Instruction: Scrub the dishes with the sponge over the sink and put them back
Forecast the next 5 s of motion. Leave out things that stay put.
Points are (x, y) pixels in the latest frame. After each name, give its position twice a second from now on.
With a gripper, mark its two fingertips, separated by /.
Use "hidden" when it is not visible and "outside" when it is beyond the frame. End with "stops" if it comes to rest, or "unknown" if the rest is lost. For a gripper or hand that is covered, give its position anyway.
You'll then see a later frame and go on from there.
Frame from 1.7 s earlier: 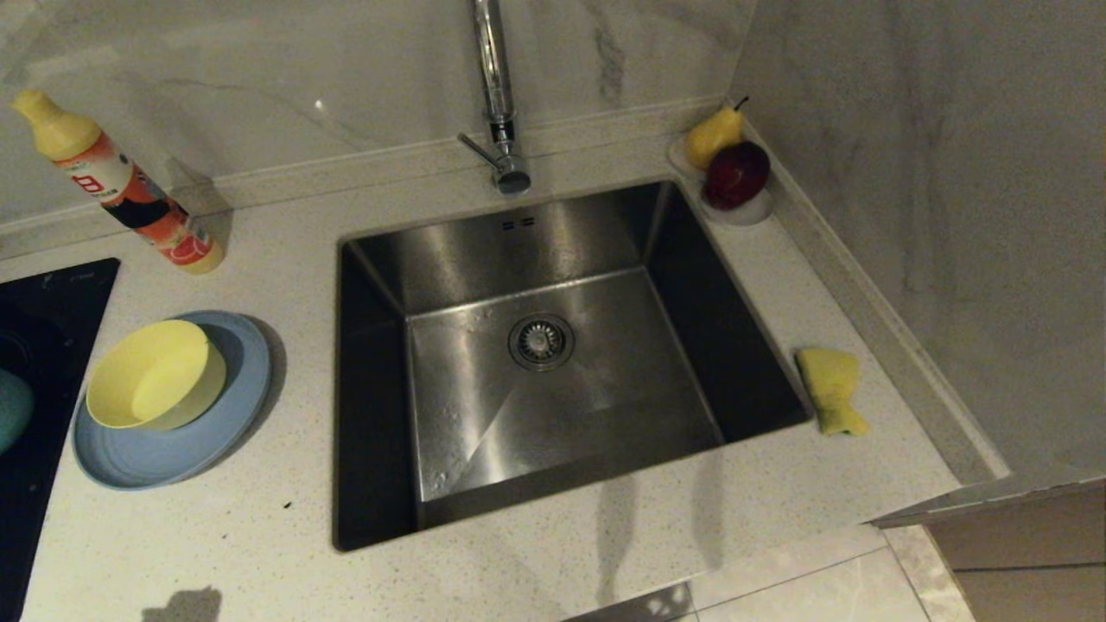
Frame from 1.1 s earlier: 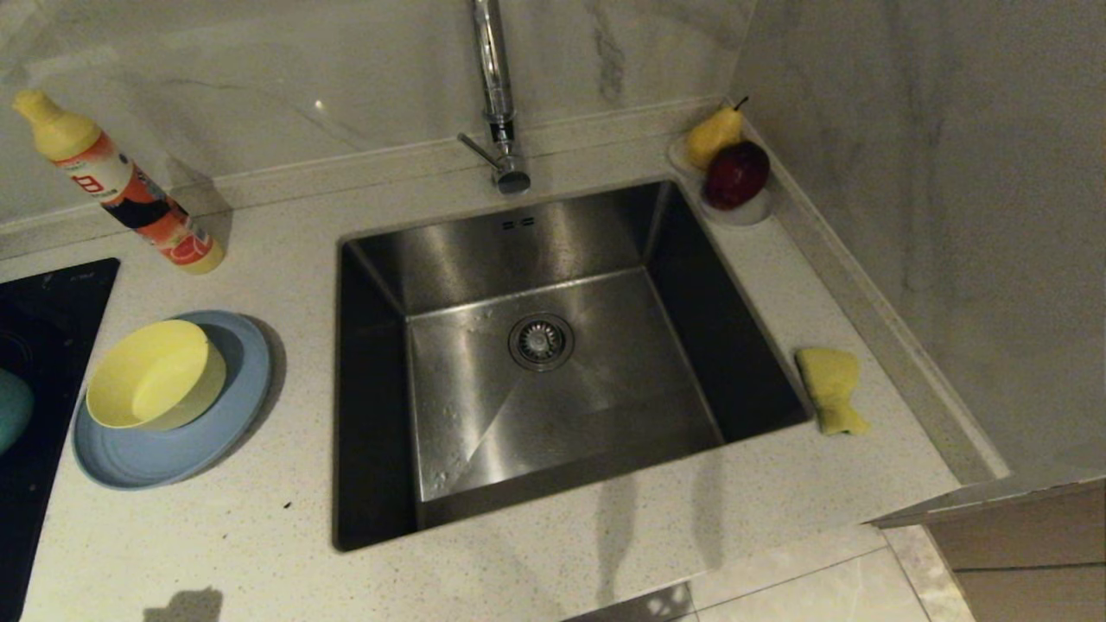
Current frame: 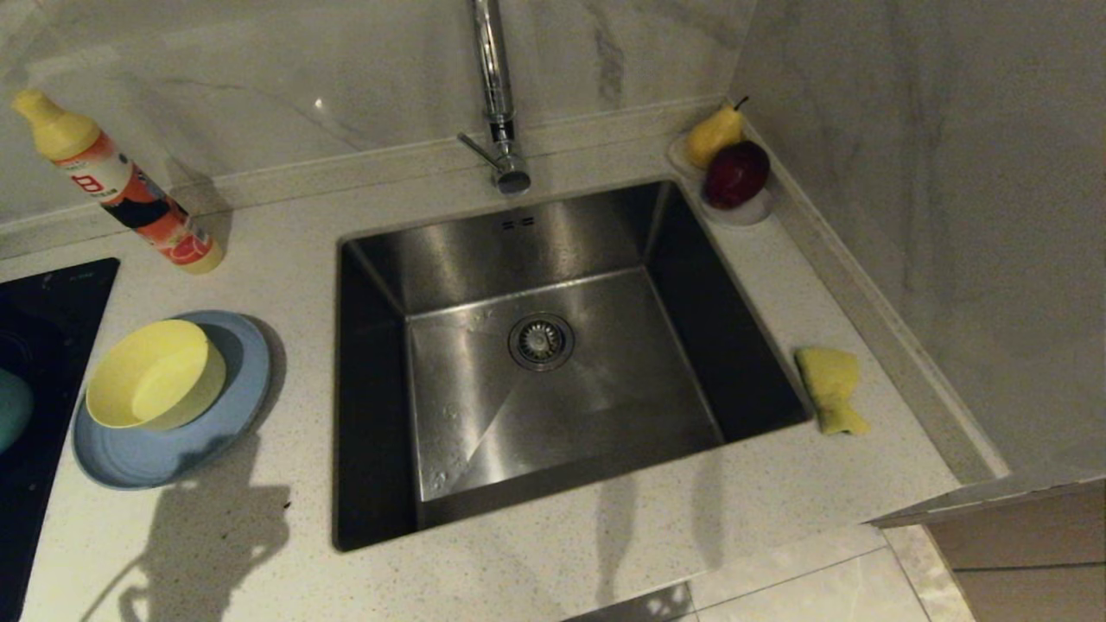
robot's left gripper: outside (0, 236)/(3, 235) (116, 194)/(121, 192) (147, 217)/(213, 200) (109, 244)/(199, 207) (98, 259)/(193, 218) (114, 248)/(204, 208) (130, 232)/(215, 194) (133, 223)/(215, 185) (113, 210)/(198, 172) (124, 214)/(206, 178)

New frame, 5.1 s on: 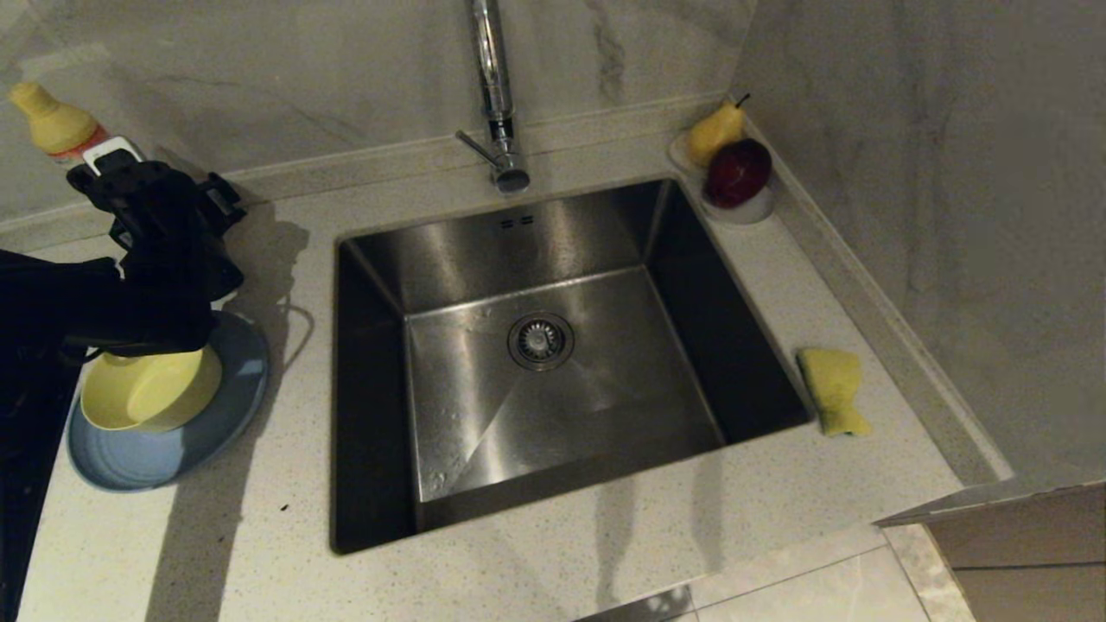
yellow and orange dish soap bottle: (131, 194) (151, 172) (149, 169) (110, 129) (71, 70) (37, 13) (78, 6) (174, 4) (279, 2) (388, 1) (552, 20)
robot's left gripper: (126, 216)/(209, 180) (145, 207)/(199, 185) (147, 202)/(187, 185) (114, 170)/(158, 151) (33, 83)/(87, 61) outside outside outside outside outside outside

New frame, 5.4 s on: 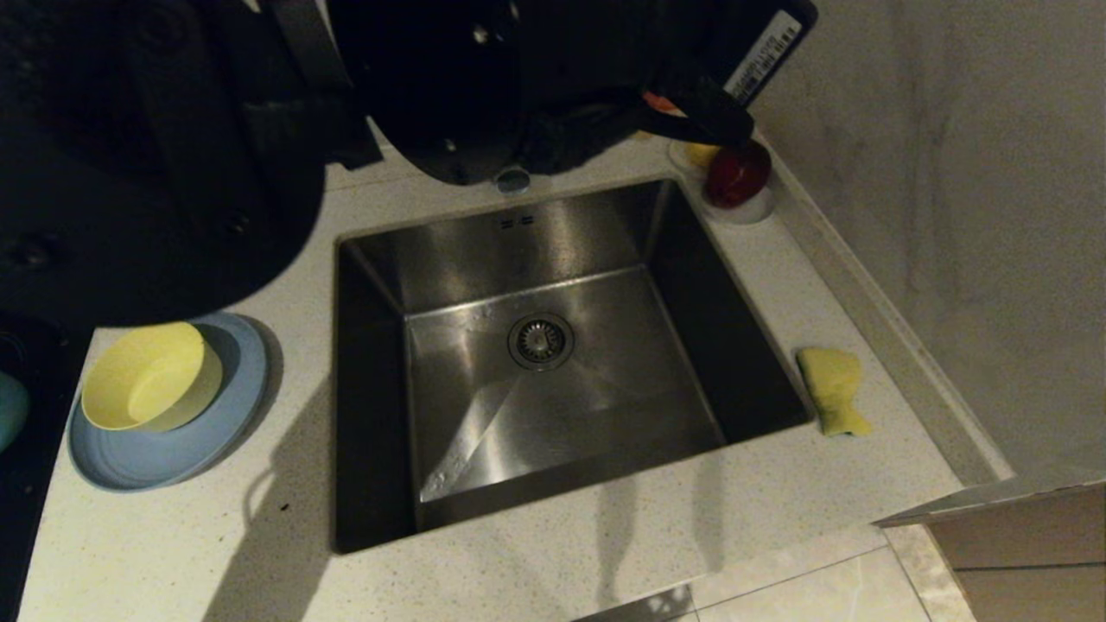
yellow and orange dish soap bottle: (683, 35) (796, 103) (849, 175) (833, 246) (807, 316) (785, 339) (776, 347) (778, 358) (765, 366) (757, 374) (750, 378)
robot's left gripper: outside/(765, 9) (728, 90)/(782, 145) (741, 183)/(781, 235) (740, 259)/(769, 307) (723, 301)/(739, 348) (698, 304)/(709, 350) (704, 310)/(710, 355) (710, 315)/(709, 360) (695, 316)/(691, 360) (691, 330)/(685, 372) (678, 329)/(673, 371)

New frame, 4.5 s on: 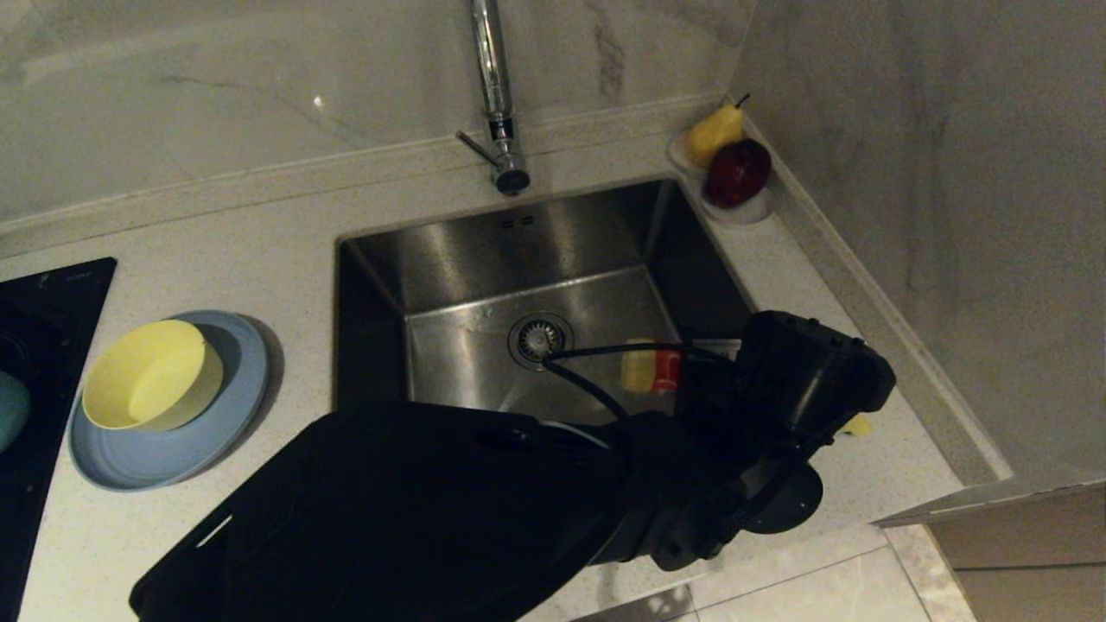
yellow and orange dish soap bottle: (757, 375) (750, 379) (748, 384) (747, 381) (745, 379) (747, 381) (755, 387) (759, 385) (759, 387) (766, 366) (781, 344)
robot's left gripper: (690, 330)/(684, 373) (677, 329)/(672, 371) (677, 333)/(671, 375) (675, 331)/(670, 373) (675, 328)/(668, 370) (679, 321)/(675, 363) (686, 336)/(679, 378) (688, 334)/(681, 376) (688, 335)/(682, 377) (690, 329)/(686, 370) (703, 310)/(710, 351)

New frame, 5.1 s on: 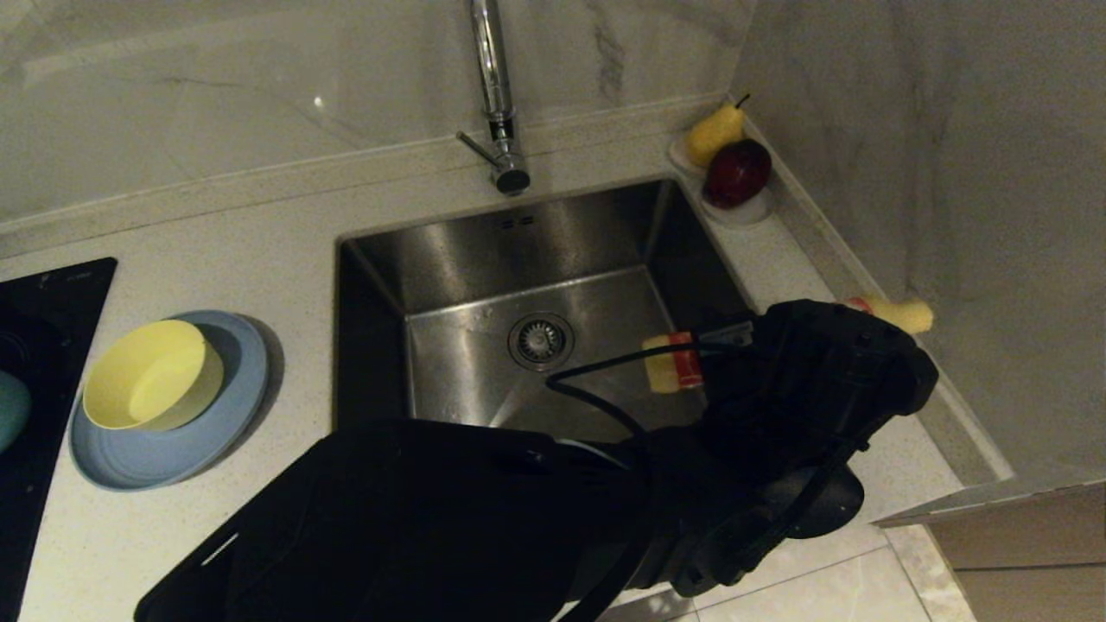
yellow and orange dish soap bottle: (786, 340) (801, 290) (795, 112) hidden hidden hidden hidden hidden hidden (38, 245) (41, 245)
robot's left gripper: (708, 310)/(718, 351) (712, 294)/(742, 331) (706, 162)/(767, 191) outside outside outside outside outside outside outside/(46, 230) (19, 264)/(67, 238)

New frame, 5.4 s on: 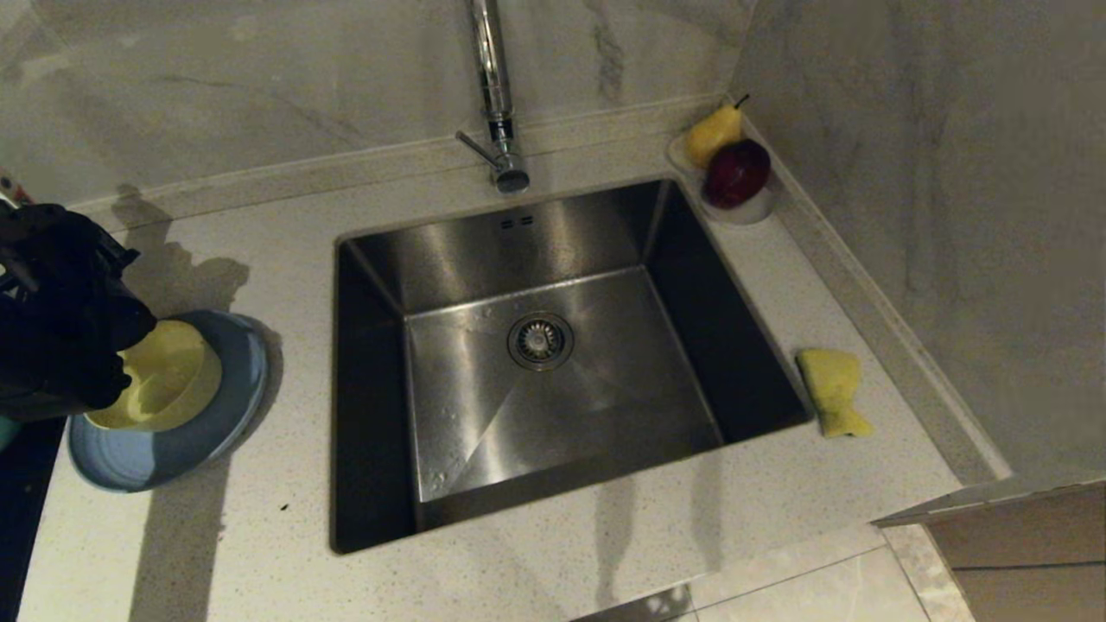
yellow and orange dish soap bottle: (45, 245) (49, 247) (50, 251) (44, 256) (38, 262) (35, 264) hidden (30, 322) (64, 332) (56, 331) (48, 331)
robot's left gripper: (13, 259)/(60, 233) (18, 267)/(64, 242) (29, 276)/(73, 250) (23, 280)/(79, 248) (1, 277)/(79, 231) outside/(86, 236) (12, 304)/(97, 249) (56, 319)/(123, 255) (83, 337)/(141, 267) (79, 346)/(139, 276) (59, 311)/(128, 245)

